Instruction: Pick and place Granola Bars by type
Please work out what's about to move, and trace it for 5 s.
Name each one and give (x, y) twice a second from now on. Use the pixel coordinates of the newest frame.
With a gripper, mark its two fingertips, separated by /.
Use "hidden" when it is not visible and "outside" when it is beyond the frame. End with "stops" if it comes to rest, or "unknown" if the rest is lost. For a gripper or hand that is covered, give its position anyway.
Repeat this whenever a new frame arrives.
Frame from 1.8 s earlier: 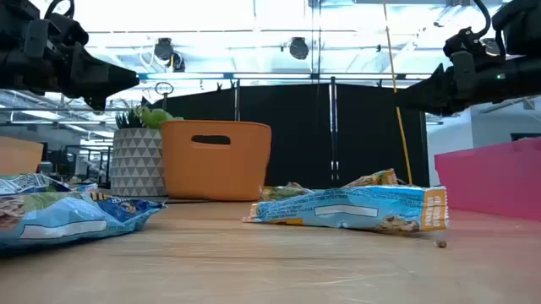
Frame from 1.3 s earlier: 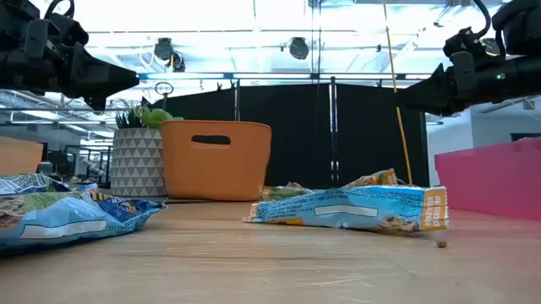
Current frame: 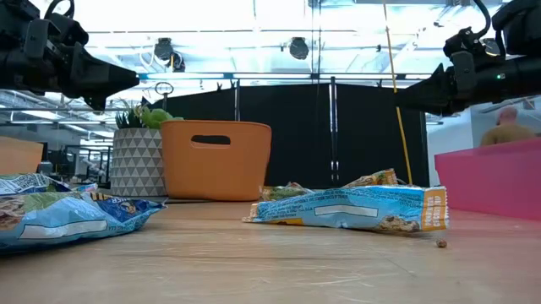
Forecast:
robot's right gripper: (395, 114)/(396, 118) (395, 114)/(396, 118) (395, 114)/(396, 118) (395, 114)/(396, 118) (395, 114)/(396, 118) (395, 114)/(396, 118) (395, 114)/(396, 118) (394, 102)/(394, 109) (392, 93)/(394, 102) (384, 84)/(387, 92) (383, 132)/(392, 130)

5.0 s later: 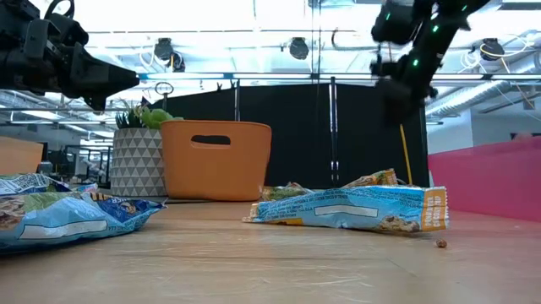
red and white granola bar: hidden hidden hidden hidden hidden (318, 70) (298, 66) (296, 63) (298, 57) (309, 66) (310, 63)
robot's left gripper: (139, 80)/(136, 76) (139, 80)/(136, 76) (139, 80)/(136, 76) (139, 80)/(136, 76) (139, 80)/(136, 76) (137, 43)/(133, 35) (143, 63)/(141, 54) (163, 51)/(161, 43) (255, 52)/(259, 49) (269, 37)/(272, 38) (279, 42)/(282, 35)
robot's right gripper: (383, 132)/(392, 130) (406, 180)/(418, 179) (403, 192)/(415, 193) (396, 194)/(398, 194) (368, 143)/(368, 143) (328, 56)/(328, 56) (312, 85)/(312, 85) (306, 66)/(306, 66) (310, 75)/(310, 75) (319, 84)/(319, 83) (319, 79)/(319, 78)

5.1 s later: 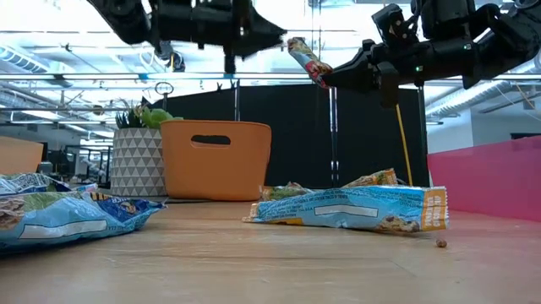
red and white granola bar: (310, 62) (310, 62) (311, 62) (311, 62) (311, 63) (309, 63) (297, 67) (250, 92) (209, 116) (205, 135) (205, 154)
robot's left gripper: (284, 42)/(287, 34) (281, 56)/(291, 35) (290, 66)/(300, 44) (299, 54)/(307, 30) (300, 55)/(307, 35) (305, 42)/(306, 40) (291, 37)/(291, 36) (234, 81)/(235, 80) (213, 86)/(214, 85) (210, 100)/(211, 99) (213, 93)/(216, 84)
robot's right gripper: (319, 78)/(319, 78) (319, 78)/(319, 78) (319, 77)/(319, 77) (319, 77)/(319, 77) (319, 78)/(319, 77) (319, 79)/(319, 79) (329, 88)/(330, 86) (362, 67)/(362, 70) (387, 82)/(385, 85) (393, 90)/(391, 93) (393, 90)/(391, 93)

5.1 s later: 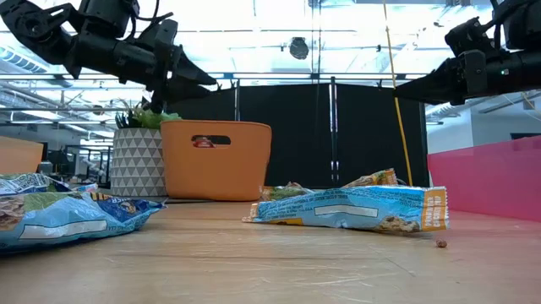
blue granola bar with red ends: (300, 193) (300, 193) (300, 193) (300, 193) (300, 193) (300, 193) (300, 192) (314, 192) (330, 192) (336, 193) (336, 193)
robot's left gripper: (213, 91)/(217, 80) (222, 46)/(222, 31) (222, 36)/(222, 22) (222, 37)/(222, 23) (222, 38)/(222, 22) (222, 39)/(222, 23) (222, 42)/(222, 27) stops
robot's right gripper: (393, 91)/(391, 94) (393, 95)/(391, 97) (372, 73)/(376, 75) (348, 146)/(353, 146) (330, 168)/(341, 170) (282, 170)/(283, 170) (295, 185)/(295, 185) (338, 185)/(338, 185) (332, 148)/(334, 150) (342, 176)/(343, 169) (345, 186)/(347, 180)

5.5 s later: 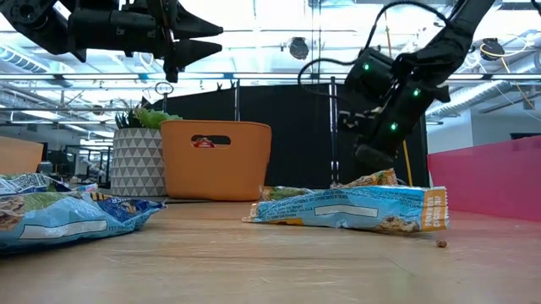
blue granola bar with red ends: (336, 193) (333, 193) (314, 175) (301, 147) (300, 121) (300, 99) (301, 95) (300, 94) (300, 95) (300, 95) (296, 89)
robot's left gripper: (222, 46)/(222, 31) (222, 46)/(222, 31) (222, 46)/(222, 31) (228, 65)/(229, 52) (265, 48)/(266, 37) (284, 50)/(289, 42) (288, 63)/(294, 53) (301, 72)/(308, 62) (304, 67)/(311, 56) (307, 64)/(308, 62) (308, 63)/(308, 63)
robot's right gripper: (344, 193)/(347, 186) (334, 195)/(336, 191) (320, 171)/(320, 171) (307, 92)/(307, 92) (313, 79)/(313, 79) (318, 60)/(318, 60) (318, 59)/(318, 59) (318, 58)/(318, 58) (318, 59)/(318, 59) (318, 59)/(318, 59) (324, 64)/(323, 65)

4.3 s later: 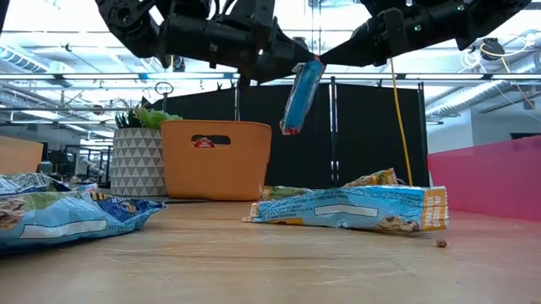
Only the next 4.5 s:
blue granola bar with red ends: (301, 96) (298, 92) (293, 85) (259, 95) (224, 104) (222, 113) (226, 122) (226, 128) hidden hidden
robot's left gripper: (305, 66)/(311, 56) (308, 63)/(308, 63) (302, 56)/(302, 56) (245, 57)/(245, 57) (228, 81)/(228, 81) (232, 117)/(232, 117) (241, 96)/(241, 96) (247, 100)/(247, 100) (246, 100)/(252, 94) (255, 69)/(258, 59)
robot's right gripper: (318, 59)/(318, 59) (318, 59)/(318, 59) (344, 56)/(345, 60) (375, 74)/(375, 78) (382, 71)/(382, 76) (382, 70)/(382, 74) (382, 70)/(382, 75) (382, 70)/(382, 75) (382, 72)/(382, 77) (380, 102)/(384, 105)

